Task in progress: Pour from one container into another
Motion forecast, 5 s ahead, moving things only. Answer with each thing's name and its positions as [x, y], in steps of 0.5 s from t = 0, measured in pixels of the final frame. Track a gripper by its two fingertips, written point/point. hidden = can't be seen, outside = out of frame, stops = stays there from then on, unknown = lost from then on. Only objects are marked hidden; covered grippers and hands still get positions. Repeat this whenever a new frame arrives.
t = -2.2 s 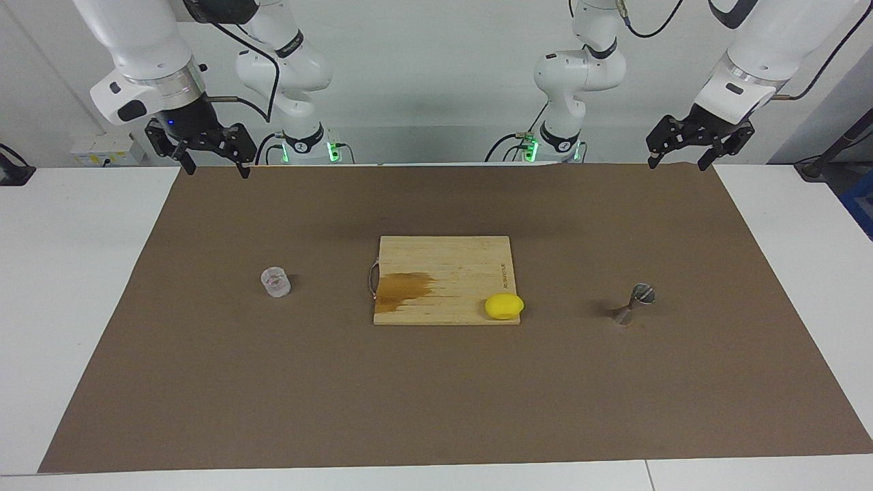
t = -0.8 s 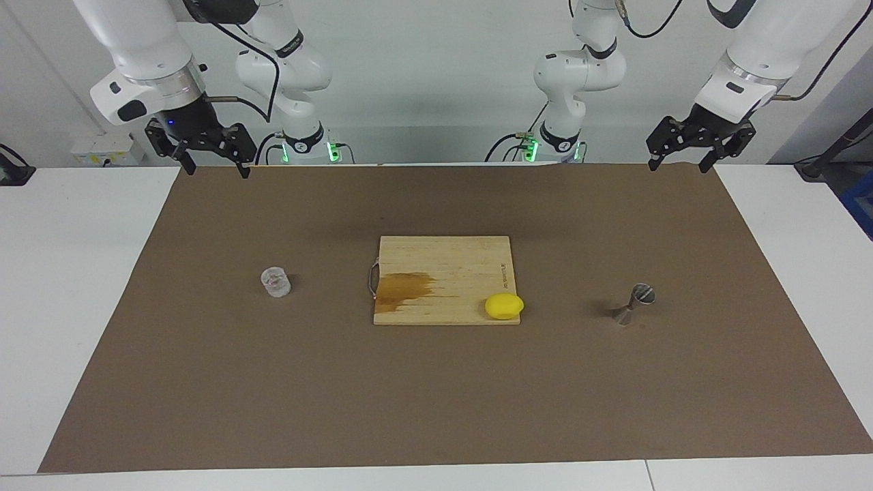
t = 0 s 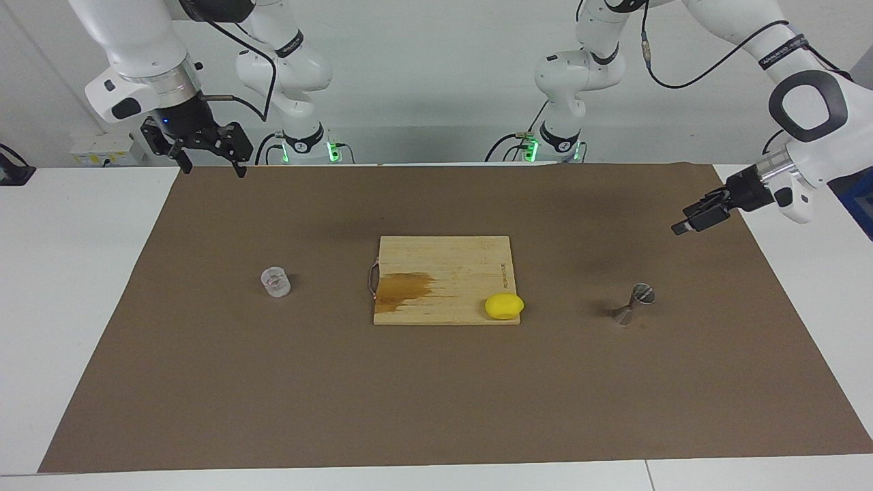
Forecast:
metal jigger: [634, 304] [634, 304] [634, 304] [634, 304] [634, 304] [634, 304] [634, 304] [633, 304] [618, 302] [554, 288] [462, 270]
robot's left gripper: [677, 230]/[686, 214] [696, 266]/[668, 237] [690, 282]/[655, 255] [677, 294]/[641, 268] [674, 305]/[637, 281] [664, 307]/[632, 285] [659, 306]/[631, 287] [654, 305]/[634, 292] [639, 303]/[620, 288] [573, 285]/[557, 265] [463, 263]/[451, 243]
robot's right gripper: [191, 169]/[241, 173] [191, 169]/[241, 173] [191, 169]/[241, 173] [191, 169]/[241, 173] [191, 169]/[241, 173] [191, 169]/[241, 173] [191, 169]/[242, 173] [189, 169]/[239, 173] [189, 169]/[239, 173] [185, 173]/[236, 178] [207, 185]/[240, 204]

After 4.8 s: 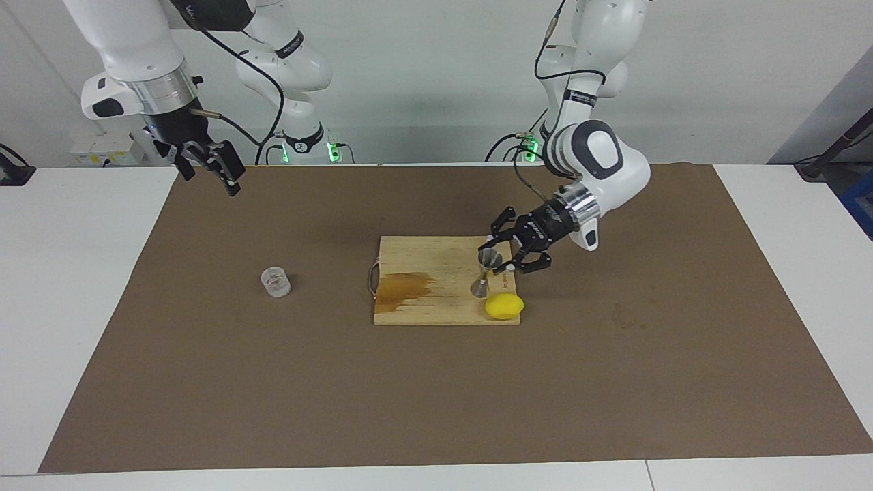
metal jigger: [484, 273] [418, 263] [412, 275] stops
small clear glass: [276, 281] [276, 281] [276, 281] [276, 281] [276, 281] [276, 281] [276, 281] [276, 281] [285, 279] [317, 273] [349, 266]
robot's left gripper: [497, 272]/[483, 253] [425, 263]/[415, 244] [417, 275]/[407, 256] [409, 275]/[401, 257] [408, 276]/[400, 258] [416, 282]/[401, 250] [416, 281]/[400, 247] [442, 264]/[421, 231] [525, 287]/[505, 260] [572, 294]/[573, 277] [624, 282]/[646, 267]
robot's right gripper: [192, 177]/[234, 192] [218, 213]/[237, 240] [229, 252]/[230, 284] [252, 261]/[248, 293] [268, 270]/[263, 302] [279, 271]/[273, 303] [282, 275]/[277, 300] [282, 279]/[279, 297] [296, 274]/[292, 292] [324, 270]/[319, 289] [360, 264]/[357, 283]

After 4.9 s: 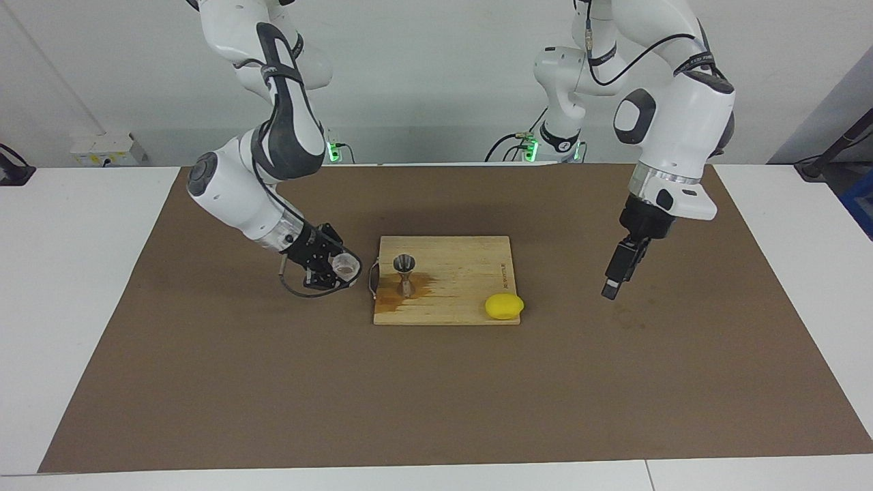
small clear glass: [344, 267] [373, 259] [382, 259] [378, 262] [378, 261] [380, 258] [381, 257] [384, 256] [383, 257] [362, 266] [320, 274]
robot's left gripper: [618, 290]/[634, 274] [639, 241]/[679, 237] [648, 210]/[692, 210] [644, 189]/[690, 191] [650, 183]/[695, 185] stops
robot's right gripper: [354, 265]/[351, 284] [375, 259]/[373, 278] [378, 258]/[379, 276] [376, 259]/[379, 276] [375, 258]/[382, 274] [375, 256]/[384, 271] [377, 255]/[385, 270] [384, 253]/[391, 268] [381, 256]/[387, 272] [370, 262]/[372, 280] [317, 273]/[315, 293]

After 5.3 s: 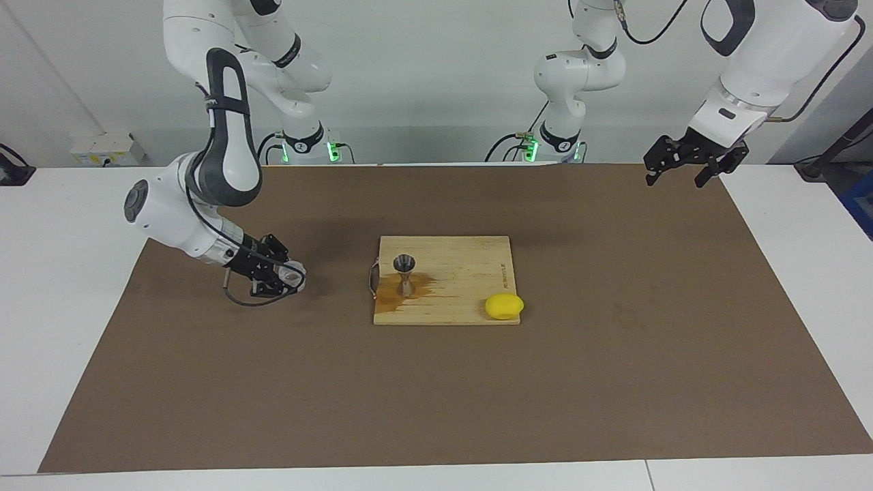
small clear glass: [291, 277] [278, 278] [269, 280] stops
robot's right gripper: [298, 273]/[296, 291] [278, 275]/[276, 292] [274, 274]/[270, 298] [250, 266]/[241, 298] [249, 253]/[251, 282] [265, 248]/[299, 260] [207, 201]/[251, 210] [180, 176]/[228, 185] [196, 175]/[243, 183] stops

